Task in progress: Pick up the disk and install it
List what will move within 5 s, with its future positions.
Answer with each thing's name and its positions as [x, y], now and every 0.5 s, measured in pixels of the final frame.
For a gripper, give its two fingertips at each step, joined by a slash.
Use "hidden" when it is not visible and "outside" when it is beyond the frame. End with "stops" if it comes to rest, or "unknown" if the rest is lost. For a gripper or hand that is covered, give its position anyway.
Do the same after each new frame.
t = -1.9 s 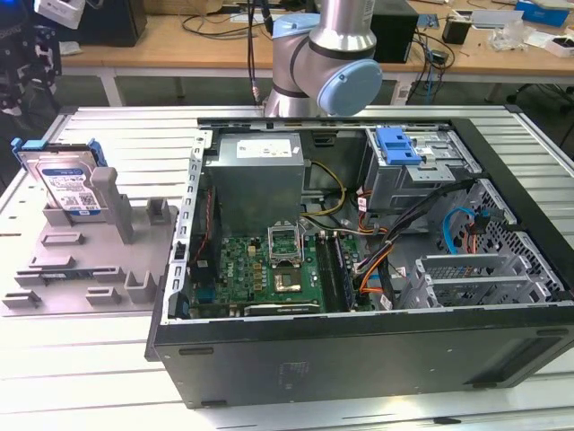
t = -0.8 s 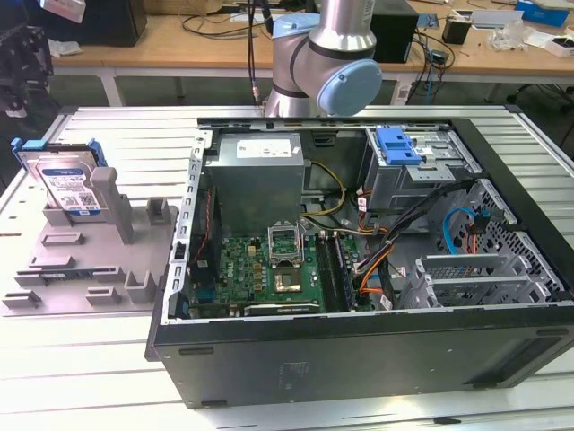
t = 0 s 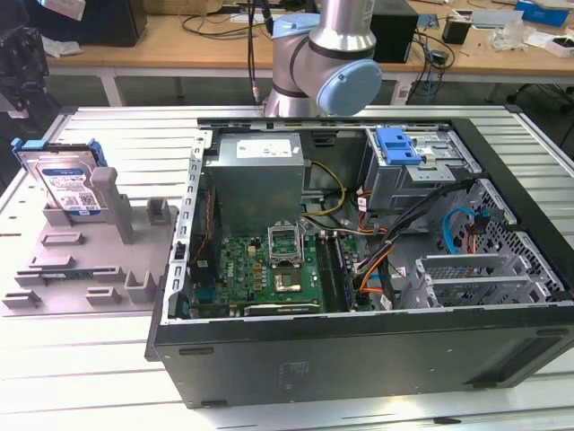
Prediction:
gripper: [48, 121]/[38, 137] [45, 121]/[35, 137] [41, 122]/[31, 138] [42, 125]/[32, 141] [44, 128]/[34, 144] [46, 132]/[36, 148] [48, 136]/[38, 152] [48, 138]/[38, 154] stops

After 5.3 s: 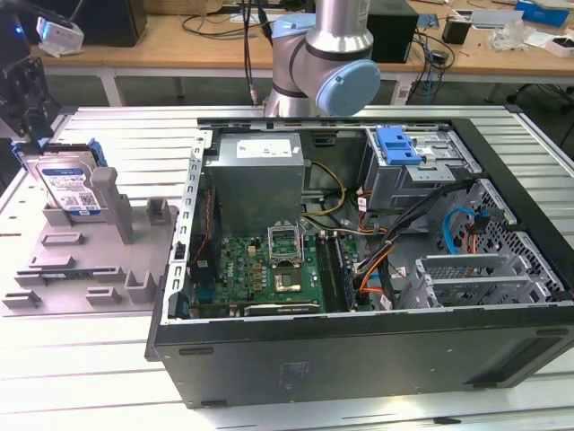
gripper: [49, 143]/[39, 159] [49, 144]/[40, 160] [50, 146]/[41, 162] [51, 148]/[42, 164] [52, 150]/[43, 166] [53, 151]/[44, 167] [52, 152]/[43, 168] [52, 153]/[43, 169] [53, 155]/[44, 171] stops

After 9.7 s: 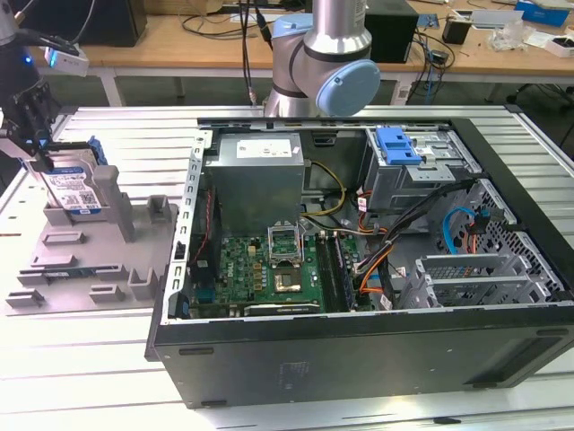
hard disk in blue caddy: [68, 181] [67, 179] [67, 177] [65, 174] [63, 170] [60, 166] [58, 161] [55, 156] [53, 151] [50, 146] [48, 140]
gripper: [55, 163]/[49, 175] [55, 163]/[49, 175] [54, 161]/[48, 173] [52, 157]/[45, 169] [48, 151]/[42, 163] [46, 147]/[39, 159] [43, 142]/[36, 154] [40, 137]/[33, 148] [37, 130]/[29, 142] [33, 125]/[26, 136] [30, 119]/[22, 130]

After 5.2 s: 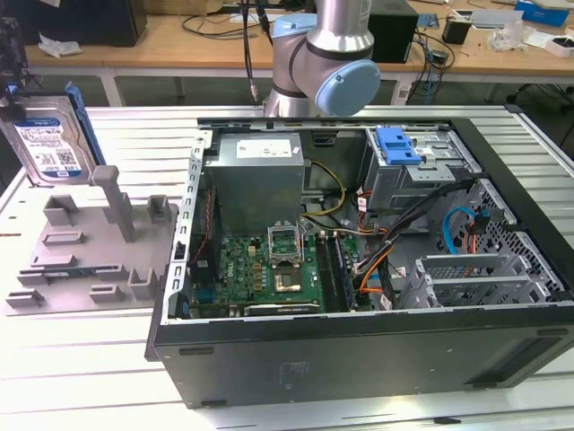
hard disk in blue caddy: [46, 137] [42, 129] [32, 109] [20, 85] [15, 76] [9, 64] [4, 53] [4, 53] [6, 53] [17, 55] [35, 57]
gripper: [28, 116]/[20, 127] [23, 108]/[15, 119] [11, 87]/[1, 97] outside outside outside outside outside outside outside [2, 28]/outside

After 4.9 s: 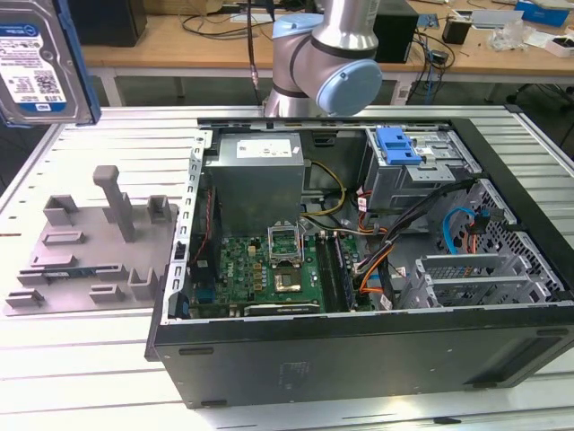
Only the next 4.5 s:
hard disk in blue caddy: [30, 57] [55, 60] [75, 63] [90, 66] [107, 69] [128, 72] [148, 76] [165, 81] [180, 84] [202, 90]
gripper: outside [21, 30]/[10, 38] [48, 33]/[38, 41] [63, 35]/[54, 44] [80, 37]/[72, 46] [101, 40]/[94, 49] [122, 44]/[116, 54] [141, 49]/[136, 59] [158, 52]/[154, 63] [180, 58]/[177, 69]

